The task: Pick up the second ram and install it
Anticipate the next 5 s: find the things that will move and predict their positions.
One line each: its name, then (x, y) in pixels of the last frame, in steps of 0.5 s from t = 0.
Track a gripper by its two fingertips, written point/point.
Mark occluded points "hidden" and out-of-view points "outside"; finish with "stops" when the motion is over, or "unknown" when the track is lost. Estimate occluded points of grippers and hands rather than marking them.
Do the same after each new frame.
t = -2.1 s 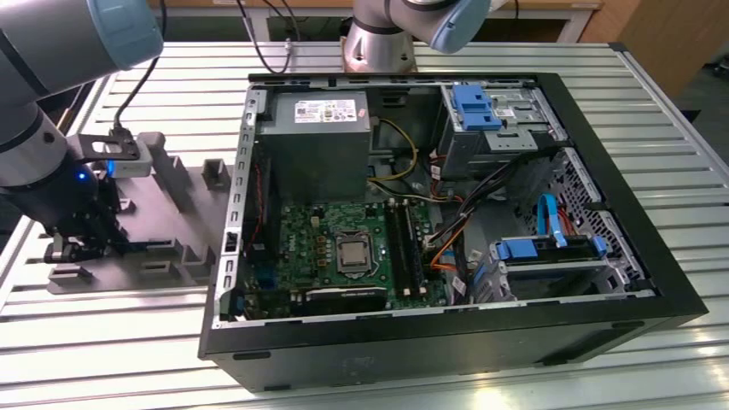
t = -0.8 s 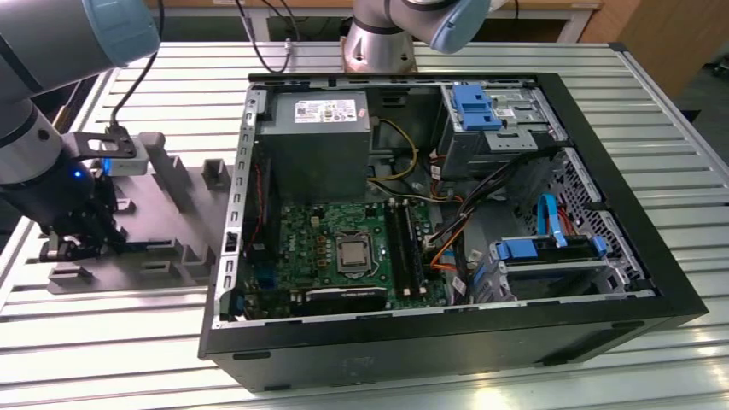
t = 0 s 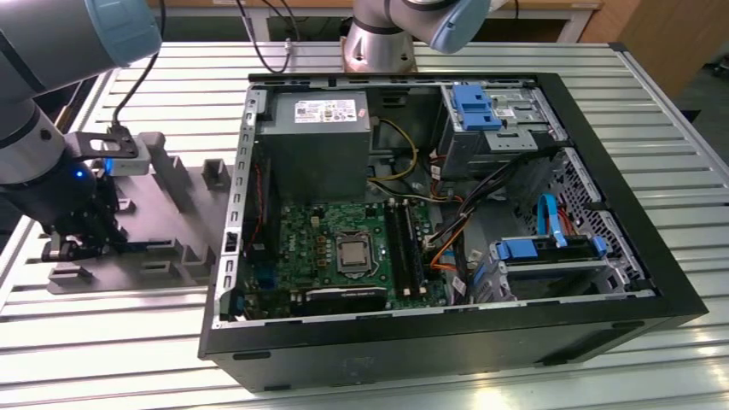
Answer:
RAM stick: (118, 247) (118, 247) (118, 247) (118, 246) (118, 246) (118, 246) (117, 244) (113, 242) (110, 239) stops
gripper: (120, 247)/(116, 257) (121, 247)/(117, 257) (121, 248)/(117, 257) (120, 251)/(118, 254) (119, 251)/(118, 254) (119, 251)/(118, 254) (118, 250)/(117, 253) (116, 247)/(115, 250) (113, 245)/(112, 247) stops

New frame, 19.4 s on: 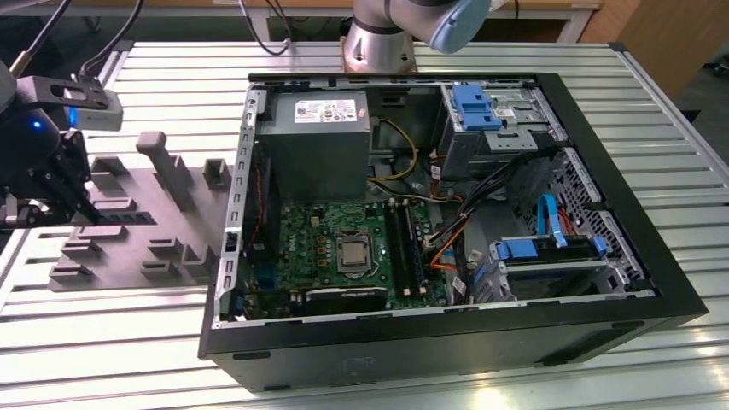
RAM stick: (95, 219) (94, 218) (93, 217) (93, 217) (92, 215) (91, 214) (90, 213) (89, 211) stops
gripper: (94, 225)/(93, 228) (94, 224)/(93, 227) (93, 223)/(92, 226) (92, 222)/(91, 225) (92, 222)/(90, 225) (91, 221)/(89, 224) (89, 219)/(88, 222) (88, 217)/(86, 220) stops

